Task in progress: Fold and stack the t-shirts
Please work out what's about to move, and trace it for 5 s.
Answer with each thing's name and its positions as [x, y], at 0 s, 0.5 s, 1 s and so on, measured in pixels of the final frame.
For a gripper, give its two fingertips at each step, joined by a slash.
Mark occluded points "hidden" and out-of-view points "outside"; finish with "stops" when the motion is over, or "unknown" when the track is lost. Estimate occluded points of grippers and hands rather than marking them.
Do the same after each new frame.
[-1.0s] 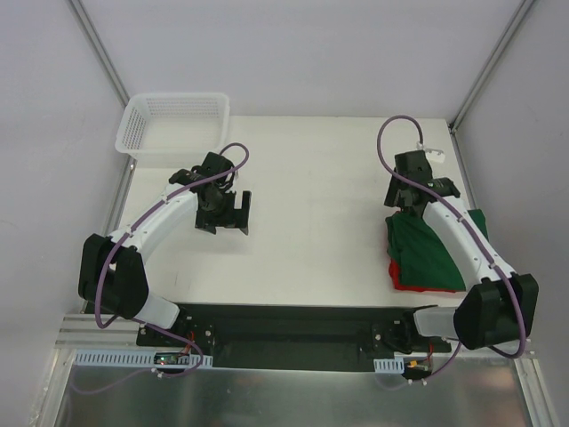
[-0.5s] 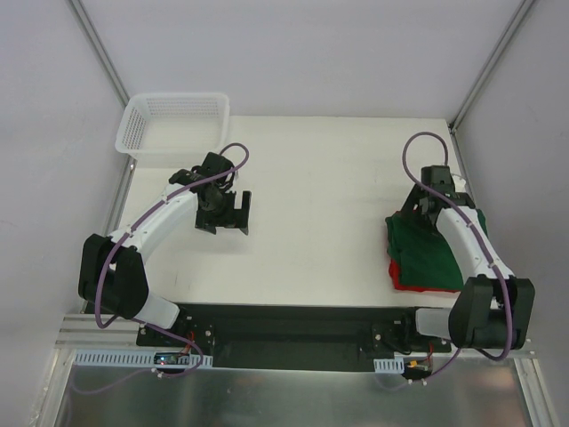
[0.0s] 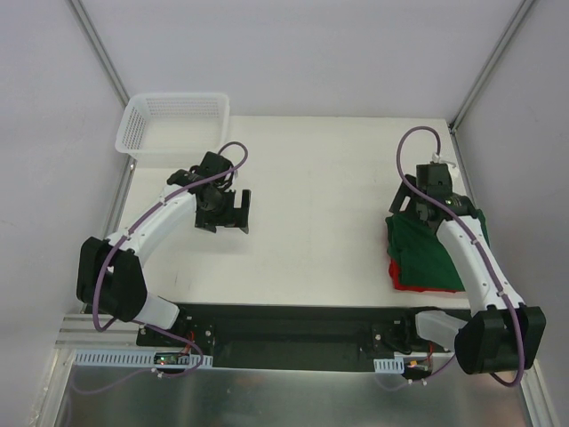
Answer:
green folded t-shirt: [438, 250] [438, 250] [439, 251] [449, 262] [453, 265] stops
red folded t-shirt: [437, 252] [437, 252] [438, 254] [446, 263] stops
robot's left gripper: [217, 229]/[248, 230] [218, 229]/[248, 230] [218, 229]/[248, 231] [218, 230]/[249, 231] [218, 230]/[249, 231] [218, 228]/[249, 229] [217, 204]/[249, 205] [138, 153]/[182, 151] [174, 180]/[213, 182] [178, 183]/[217, 187] [156, 178]/[199, 180]
robot's right gripper: [399, 209]/[430, 221] [396, 220]/[426, 231] [394, 229]/[423, 241] [405, 241]/[434, 254] [420, 195]/[453, 210] [300, 148]/[321, 150] [331, 178]/[363, 170] [362, 197]/[397, 189] [381, 208]/[418, 205] [417, 189]/[461, 192] [417, 197]/[460, 200]

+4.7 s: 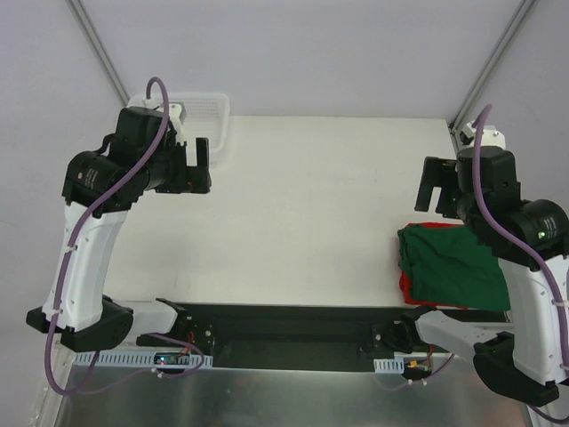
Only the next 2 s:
robot's left gripper: [169, 178]/[210, 181] [155, 174]/[198, 176] [160, 174]/[202, 176] stops
robot's right gripper: [424, 193]/[468, 197] [412, 201]/[455, 203] [409, 205]/[452, 206] stops

